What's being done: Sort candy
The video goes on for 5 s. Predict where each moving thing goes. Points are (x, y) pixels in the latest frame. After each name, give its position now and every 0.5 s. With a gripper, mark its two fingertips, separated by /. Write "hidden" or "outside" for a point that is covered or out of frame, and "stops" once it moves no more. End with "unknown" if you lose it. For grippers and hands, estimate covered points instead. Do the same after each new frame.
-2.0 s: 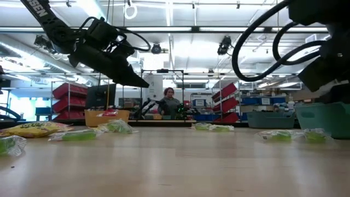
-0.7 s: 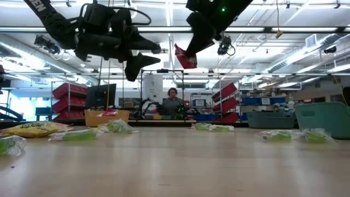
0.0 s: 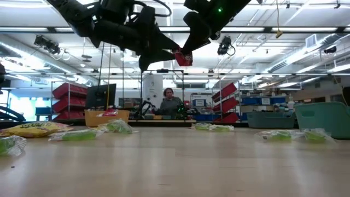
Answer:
red candy packet: (183, 57) (166, 66) (135, 85) (118, 97) (110, 105) (106, 108) (100, 112) stops
robot's left gripper: (176, 57)/(179, 48) (174, 57)/(174, 57) (134, 80)/(134, 80) (107, 101)/(107, 101) (101, 107)/(104, 106) (96, 103)/(103, 103) (93, 103)/(99, 103) (104, 111)/(105, 111) (113, 101)/(113, 101) (133, 70)/(134, 70) (135, 63)/(135, 63)
robot's right gripper: (182, 53)/(182, 53) (182, 52)/(183, 52) (191, 52)/(196, 51) (191, 54)/(196, 52) (191, 54)/(195, 52) (191, 54)/(195, 52) (192, 55)/(196, 53) (189, 55)/(191, 55) (195, 74)/(195, 74) (202, 98)/(206, 99) (200, 99)/(204, 100)

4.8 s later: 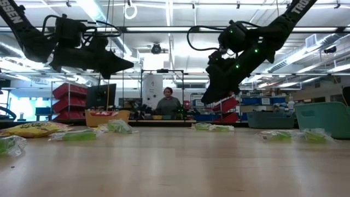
green candy in clear wrapper: (202, 126) (202, 126) (202, 126) (207, 116) (236, 109) hidden hidden hidden hidden hidden hidden
green candy in clear wrapper: (222, 128) (222, 128) (222, 128) (222, 128) (222, 128) (222, 128) (222, 128) (222, 128) (222, 128) (232, 118) (244, 109)
robot's left gripper: (134, 65)/(134, 65) (136, 62)/(136, 62) (136, 65)/(136, 65) (137, 71)/(137, 71) stops
robot's right gripper: (202, 101)/(206, 102) (190, 101)/(194, 102) (199, 119)/(202, 118) (203, 122)/(203, 122) (244, 103)/(244, 103) (254, 116)/(255, 116) (250, 114)/(256, 113) (220, 98)/(223, 100) (219, 127)/(220, 126) (220, 122)/(220, 122) (241, 107)/(241, 107)

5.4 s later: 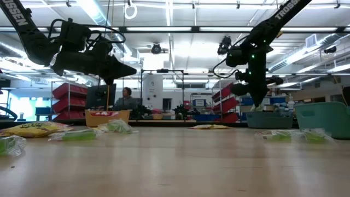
green candy in clear wrapper: (121, 127) (121, 127) (121, 127) (121, 127) (121, 127) (122, 126) (130, 117) (147, 95) (164, 73) (172, 67) (197, 68)
blue-grey plastic basket: (270, 120) (264, 120) (247, 119) (243, 119) stops
robot's left gripper: (137, 72)/(137, 72) (137, 72)/(137, 72) (137, 72)/(137, 71) (139, 63)/(139, 62) (124, 96)/(123, 96) (120, 120)/(112, 123) (125, 122)/(124, 122) (159, 88)/(159, 88) (165, 81)/(165, 81) (168, 76)/(168, 75) (166, 82)/(166, 79)
robot's right gripper: (256, 107)/(256, 107) (246, 115)/(246, 115) (227, 111)/(228, 111) (225, 97)/(230, 97) (213, 88)/(214, 88) (204, 85)/(206, 85) (200, 80)/(201, 81) (182, 54)/(183, 56) (168, 54)/(169, 56) (172, 60)/(172, 60) (196, 52)/(196, 52)

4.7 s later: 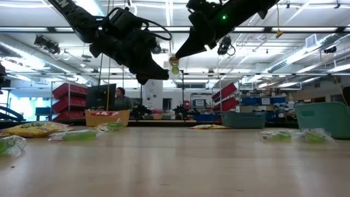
green candy in clear wrapper: (174, 66) (213, 70) (233, 96) (236, 103) (241, 113) (241, 115) hidden hidden hidden hidden hidden
green candy in clear wrapper: (112, 126) (112, 126) (112, 126) (112, 126) (112, 126) (112, 126) (112, 126) (112, 126) (112, 126) (113, 126) (122, 118)
robot's left gripper: (168, 79)/(168, 77) (162, 84)/(162, 82) (155, 90)/(155, 88) (153, 92)/(153, 91) (148, 97)/(148, 96) (144, 101)/(144, 99) (143, 102)/(142, 101) (132, 109)/(131, 108) (114, 117)/(113, 116) (109, 126)/(107, 127) (117, 122)/(117, 123)
robot's right gripper: (177, 56)/(177, 56) (212, 62)/(212, 62) (232, 89)/(232, 89) (236, 96)/(236, 96) (239, 105)/(240, 105) (230, 101)/(231, 101) (229, 115)/(230, 115) (234, 104)/(236, 105) (228, 90)/(229, 90) (224, 85)/(226, 86) (218, 81)/(220, 82)

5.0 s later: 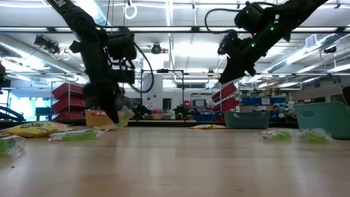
green candy in clear wrapper: (122, 118) (171, 67) (183, 45) (193, 35) (205, 46) (221, 74) (237, 102) (240, 111) hidden hidden hidden
robot's left gripper: (117, 122)/(117, 123) (168, 73)/(168, 73) (181, 44)/(181, 44) (196, 39)/(196, 39) (197, 43)/(197, 42) (187, 58)/(187, 57) (179, 68)/(179, 68) (169, 84)/(169, 84) (143, 104)/(143, 104) (102, 117)/(102, 117) (103, 116)/(95, 111)
robot's right gripper: (218, 81)/(220, 82) (196, 42)/(198, 48) (193, 27)/(194, 37) (193, 18)/(193, 29) (193, 23)/(193, 24) (202, 49)/(202, 49) (236, 96)/(236, 96) (231, 105)/(234, 106) (238, 106)/(242, 106) (228, 104)/(229, 104) (220, 99)/(221, 99)

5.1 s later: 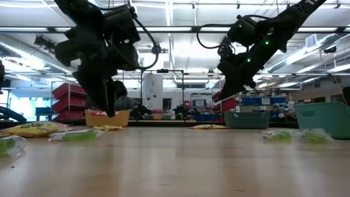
green candy in clear wrapper: (77, 135) (79, 134) (116, 125) (164, 81) (178, 57) (184, 55) (211, 73) (238, 100) hidden hidden hidden
robot's left gripper: (111, 117)/(103, 111) (102, 138)/(93, 129) (128, 124)/(128, 124) (167, 64)/(167, 63) (177, 42)/(177, 42) (178, 41)/(178, 40) (176, 51)/(177, 48) (167, 66)/(167, 66) (160, 76)/(160, 76) (155, 78)/(155, 78) (149, 95)/(149, 95)
robot's right gripper: (219, 99)/(220, 99) (219, 98)/(219, 98) (218, 95)/(218, 95) (198, 69)/(199, 70) (185, 40)/(187, 47) (185, 40)/(185, 40) (207, 57)/(207, 57) (239, 94)/(239, 94) (236, 106)/(238, 106) (231, 80)/(236, 82) (268, 96)/(258, 99)

